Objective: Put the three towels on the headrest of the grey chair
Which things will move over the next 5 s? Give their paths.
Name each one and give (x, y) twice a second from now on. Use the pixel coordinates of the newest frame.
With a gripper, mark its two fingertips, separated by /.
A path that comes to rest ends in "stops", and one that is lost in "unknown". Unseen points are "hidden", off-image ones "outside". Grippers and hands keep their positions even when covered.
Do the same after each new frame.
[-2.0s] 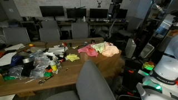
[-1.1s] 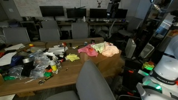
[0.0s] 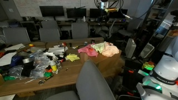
gripper: (106, 25)/(100, 27) (103, 30)/(97, 31) (99, 34)/(93, 34) (98, 41)/(92, 42) (100, 44)/(94, 45) (99, 44)/(93, 45) (99, 46)/(93, 47) (100, 48)/(94, 49) (100, 46)/(94, 47) (99, 46)/(93, 47) (99, 48)/(94, 49)

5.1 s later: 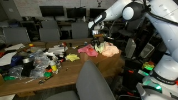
light green towel: (99, 47) (98, 45) (96, 42) (93, 38) (91, 34) (96, 38) (102, 42) (103, 45) (103, 48) (111, 49) (111, 51)
gripper: (98, 48)/(95, 49) (96, 47)/(96, 47) (95, 36)/(95, 36) (95, 27)/(94, 27) (96, 28)/(95, 28) (101, 32)/(100, 32) (107, 36)/(107, 36) (107, 38)/(107, 39) (108, 41)/(108, 42) (117, 41)/(117, 40) (119, 42)/(119, 42)

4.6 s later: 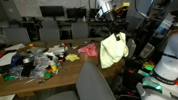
light green towel: (113, 49) (110, 51) (107, 53) (104, 54) (98, 55) (93, 55) (91, 56) (90, 57) (90, 57) (92, 57) (95, 59)
gripper: (118, 40)/(119, 40) (118, 43)/(119, 43) (115, 45)/(115, 45) (108, 47)/(108, 47) (99, 49)/(99, 49) (95, 51)/(95, 51) (95, 52)/(95, 52) (92, 51)/(92, 52) (93, 51)/(93, 52) (96, 51)/(96, 52) (100, 55)/(100, 56)

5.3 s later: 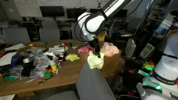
light green towel: (95, 60) (96, 63) (97, 65) (96, 66) (96, 70) (96, 72) stops
gripper: (100, 57)/(100, 57) (100, 60)/(100, 60) (101, 61)/(101, 61) (100, 62)/(101, 62) (100, 62)/(100, 63) (98, 59)/(99, 61) (97, 47)/(96, 50) (99, 36)/(95, 37) (99, 35)/(94, 36) (106, 36)/(100, 38) (112, 39)/(106, 42)

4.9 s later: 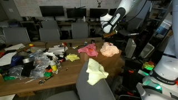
peach towel: (110, 50) (110, 50) (110, 50) (110, 50) (110, 50) (110, 50) (110, 50) (110, 50) (110, 50) (108, 48) (107, 44)
gripper: (112, 39)/(105, 41) (112, 43)/(106, 46) (114, 46)/(107, 48) (114, 50)/(107, 51) (113, 51)/(106, 53) (113, 52)/(106, 53) (110, 51)/(105, 52) (108, 53)/(107, 53) (108, 53)/(108, 53) (105, 45)/(105, 45) (104, 33)/(104, 33)

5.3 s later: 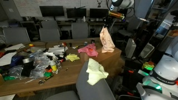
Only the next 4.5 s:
peach towel: (107, 41) (102, 35) (102, 32) (104, 35) (105, 39) (107, 44) (109, 47) (109, 48) (107, 50) (104, 52)
gripper: (105, 27)/(105, 27) (104, 15)/(104, 15) (107, 5)/(107, 5) (108, 7)/(108, 7) (110, 12)/(110, 12) (114, 14)/(114, 14) (116, 17)/(116, 17) (117, 18)/(117, 18) (113, 19)/(113, 19) (106, 25)/(106, 25)

